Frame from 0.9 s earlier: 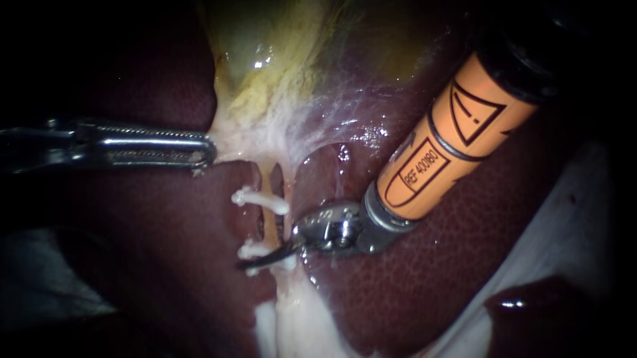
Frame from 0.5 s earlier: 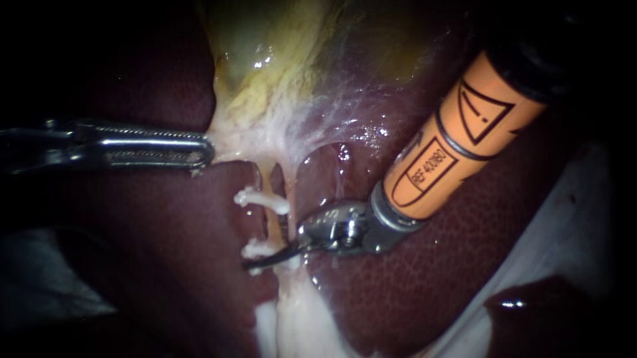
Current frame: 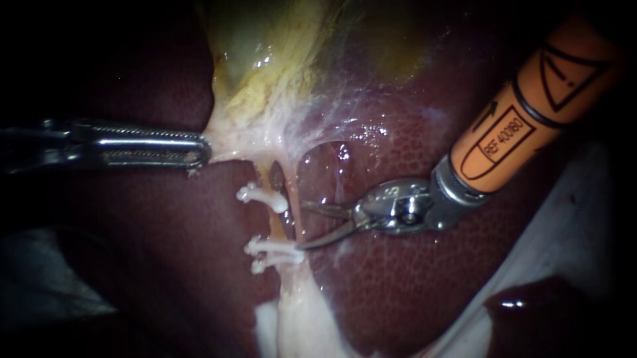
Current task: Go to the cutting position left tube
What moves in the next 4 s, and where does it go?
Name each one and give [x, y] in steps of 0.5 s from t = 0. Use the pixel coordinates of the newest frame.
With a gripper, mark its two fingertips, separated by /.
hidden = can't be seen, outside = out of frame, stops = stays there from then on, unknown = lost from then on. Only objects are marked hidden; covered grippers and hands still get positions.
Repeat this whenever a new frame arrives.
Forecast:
right gripper: [292, 202]/[283, 251] [320, 207]/[311, 255] [299, 214]/[296, 260] [284, 215]/[284, 259] [282, 211]/[277, 253] [271, 218]/[269, 261] [237, 227]/[242, 271] [225, 217]/[223, 261] [218, 212]/[212, 255]

